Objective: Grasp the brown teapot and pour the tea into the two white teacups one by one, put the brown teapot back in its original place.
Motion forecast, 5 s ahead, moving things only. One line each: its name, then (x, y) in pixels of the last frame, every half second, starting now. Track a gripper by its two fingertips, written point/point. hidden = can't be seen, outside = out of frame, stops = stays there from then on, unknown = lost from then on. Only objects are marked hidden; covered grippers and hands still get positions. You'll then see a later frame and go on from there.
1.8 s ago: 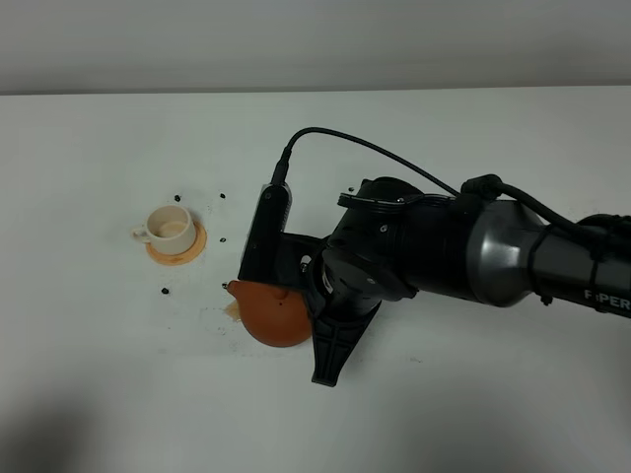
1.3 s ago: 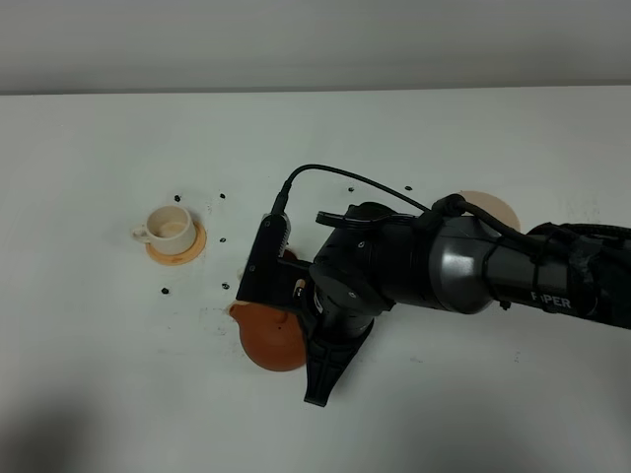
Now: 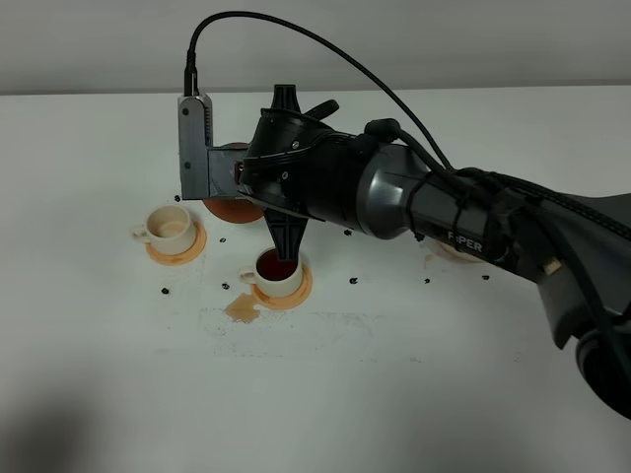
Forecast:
brown teapot: (238, 184) (231, 181) (225, 179) (219, 177) (213, 174) (205, 169) (202, 166) stops
black robot gripper: (272, 184)/(272, 170) (263, 179)/(261, 165) (255, 175)/(251, 162) (250, 170)/(245, 157) (244, 165)/(239, 152) (238, 158)/(231, 146) (235, 152)/(227, 141) (234, 150)/(225, 139) (234, 145)/(224, 136) (234, 140)/(223, 132) (233, 136)/(221, 128)

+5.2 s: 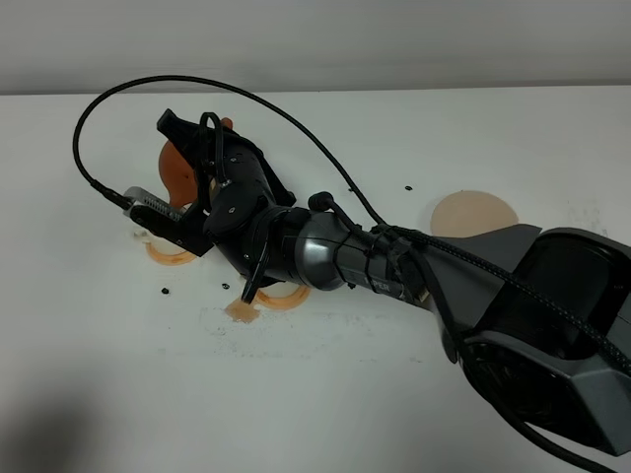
brown teapot: (194, 168) (193, 168) (191, 168) (191, 170) (191, 170) (191, 172) (192, 172) (192, 172) (182, 172) (177, 162) (155, 173)
black robot gripper: (230, 137)/(218, 129) (226, 134)/(214, 127) (223, 134)/(211, 127) (221, 135)/(209, 129) (221, 135)/(209, 129) (220, 136)/(208, 130) (220, 136)/(208, 130) (219, 136)/(208, 130) (210, 135)/(198, 129) (208, 128)/(196, 121) (197, 157)/(190, 146)

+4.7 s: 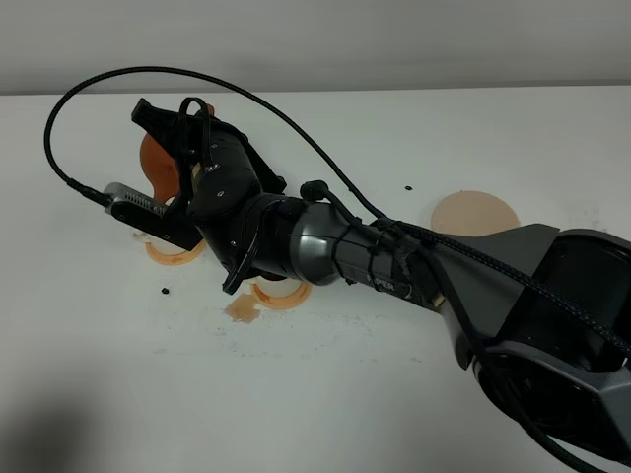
brown teapot: (176, 156) (144, 182) (122, 224) (128, 264) (147, 295) (180, 185) (308, 146) (405, 153) (456, 179) (472, 200) (474, 215)
black robot gripper: (209, 124)/(197, 116) (190, 176)/(186, 163) (169, 235)/(173, 220) (170, 280)/(176, 267) (184, 313)/(191, 302) (216, 219)/(225, 207) (333, 188)/(346, 178) (418, 199)/(432, 193) (462, 225)/(477, 221) (476, 245)/(491, 241) (478, 258)/(492, 255)

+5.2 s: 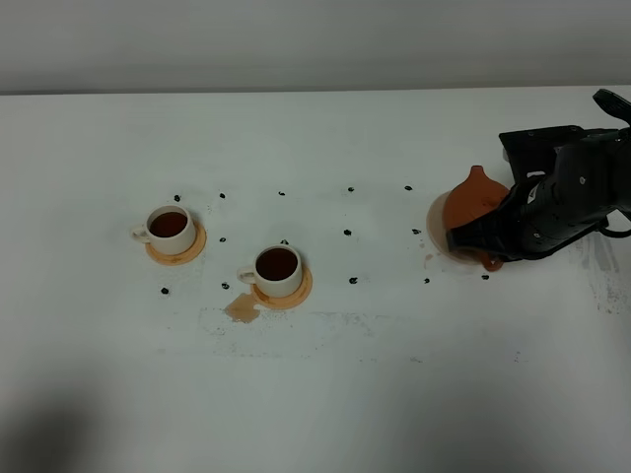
black robot gripper: (482, 256)/(497, 253) (480, 256)/(501, 252) (483, 230)/(516, 232) (486, 204)/(532, 212) (505, 188)/(545, 201) outside outside outside outside outside outside

